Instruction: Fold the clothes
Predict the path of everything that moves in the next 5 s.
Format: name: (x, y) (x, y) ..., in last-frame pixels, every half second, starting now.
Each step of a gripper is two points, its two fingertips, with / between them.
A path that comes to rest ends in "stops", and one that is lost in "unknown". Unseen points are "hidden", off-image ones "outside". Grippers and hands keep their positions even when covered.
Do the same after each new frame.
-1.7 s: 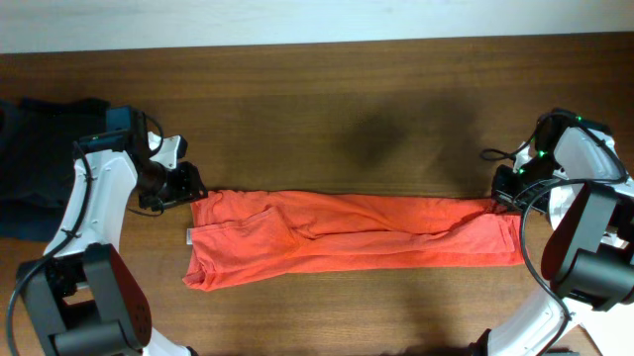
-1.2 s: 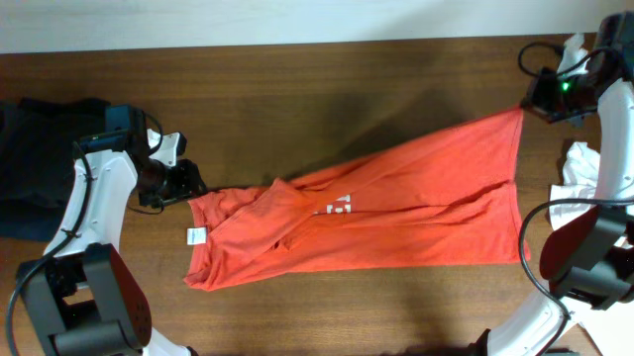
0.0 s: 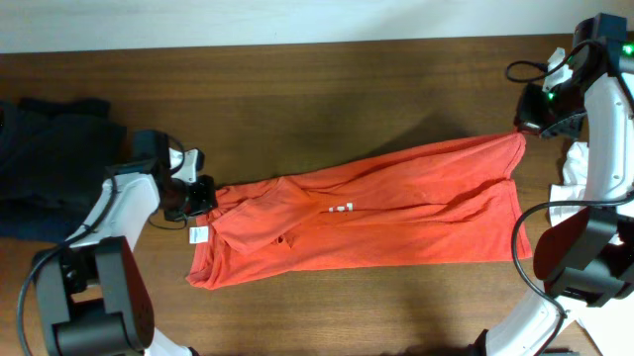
red T-shirt with white logo: (376, 216) (358, 219) (340, 223) (336, 223) (336, 223) (338, 224) stops
robot's left gripper: (215, 204)/(215, 204) (182, 199)/(182, 198) (176, 209)/(200, 193) (203, 222)/(226, 210) (201, 222)/(222, 213) (207, 219)/(207, 219) (196, 224)/(198, 223) (176, 241)/(196, 230) (196, 238)/(213, 229) (197, 249)/(197, 249) (202, 238)/(215, 229)
robot's right gripper: (521, 129)/(521, 129) (524, 172)/(524, 172) (511, 213)/(512, 213) (512, 212)/(512, 212) (512, 212)/(512, 212) (513, 212)/(513, 212) (511, 211)/(525, 214) (490, 209)/(516, 216) (482, 213)/(511, 221) (488, 200)/(502, 204) (485, 216)/(485, 216)

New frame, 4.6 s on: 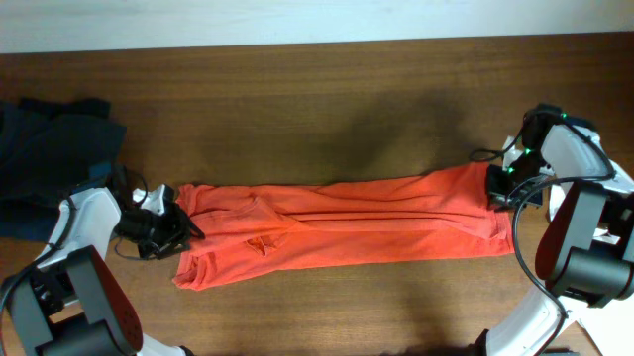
red T-shirt with white logo: (342, 224) (342, 224) (342, 224) (340, 227) (340, 229) (335, 229) (326, 227) (318, 227) stops
robot's left gripper: (192, 248)/(204, 239) (202, 238)/(216, 229) (193, 251)/(206, 244) (193, 257)/(193, 257) (191, 257)/(209, 244) (178, 263)/(204, 248) (162, 242)/(192, 225) (164, 241)/(194, 224) (175, 238)/(206, 222) (186, 236)/(217, 222) (208, 229)/(238, 225)
robot's right gripper: (488, 208)/(494, 209) (484, 216)/(485, 216) (485, 216)/(485, 216) (485, 216)/(485, 216) (481, 198)/(516, 204) (476, 217)/(476, 217) (473, 183)/(474, 183) (362, 214)/(363, 214) (354, 226)/(383, 220) (342, 255)/(360, 251) (405, 216)/(428, 217)

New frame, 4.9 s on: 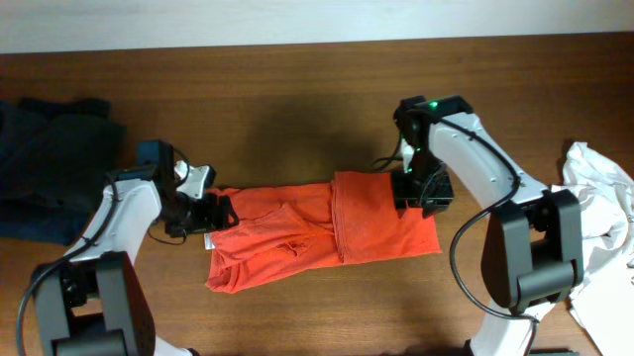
red T-shirt with white logo: (319, 226) (319, 226) (320, 226) (320, 226) (323, 226) (330, 224) (324, 223) (286, 218) (303, 226) (310, 227) (311, 226)
robot's left gripper: (204, 227)/(237, 221) (208, 241)/(240, 237) (192, 229)/(231, 221) (173, 235)/(212, 220) (175, 236)/(213, 221) (216, 234)/(253, 228) (235, 247)/(237, 247) (250, 187)/(252, 187) (322, 226)/(325, 227) (238, 172)/(271, 167) (228, 172)/(262, 169)
robot's right gripper: (400, 217)/(422, 217) (411, 217)/(434, 218) (317, 205)/(339, 191) (297, 218)/(297, 218) (327, 205)/(344, 201) (385, 187)/(433, 184) (408, 186)/(457, 183) (442, 179)/(492, 182) (442, 179)/(492, 182) (396, 185)/(439, 184) (356, 198)/(356, 198)

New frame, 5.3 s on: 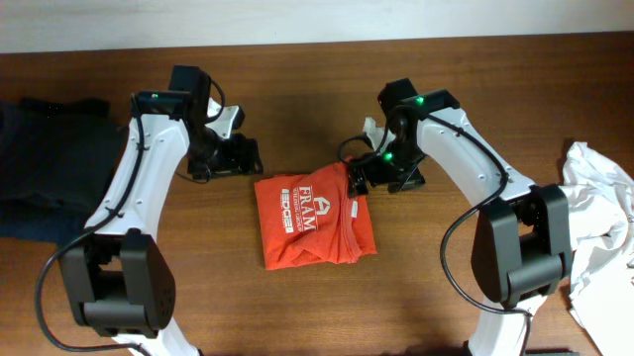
red T-shirt with white logo: (315, 218) (315, 218) (326, 214) (320, 219) (320, 220) (320, 214) (135, 154) (51, 153) stops
robot's left gripper: (228, 174)/(263, 170) (229, 180)/(263, 177) (229, 180)/(263, 177) (264, 188)/(292, 191) (259, 180)/(298, 180) (315, 188)/(317, 188) (116, 144)/(118, 144) outside/(11, 111) (149, 125)/(201, 131) (129, 217)/(195, 218) (126, 221)/(193, 222)
robot's right gripper: (351, 200)/(391, 195) (346, 257)/(356, 255) (397, 228)/(401, 227) (371, 222)/(387, 222) (377, 193)/(414, 184) (419, 192)/(467, 186) (469, 184)/(524, 187) (469, 184)/(524, 187) (457, 185)/(509, 188) (455, 232)/(509, 228) (453, 231)/(510, 218)

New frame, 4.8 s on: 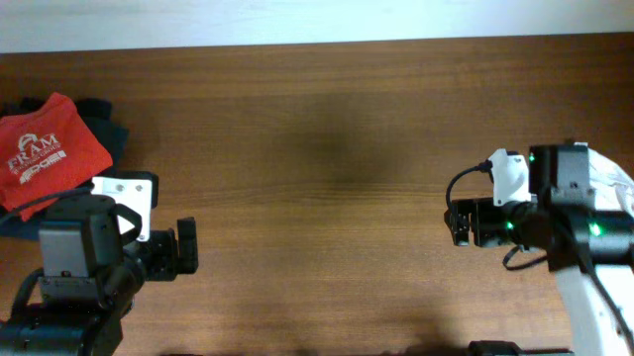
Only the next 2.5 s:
robot's left gripper: (125, 221)/(193, 222) (126, 222)/(193, 223) (126, 222)/(193, 223) (121, 229)/(190, 230) (167, 223)/(221, 224) (173, 225)/(227, 228)

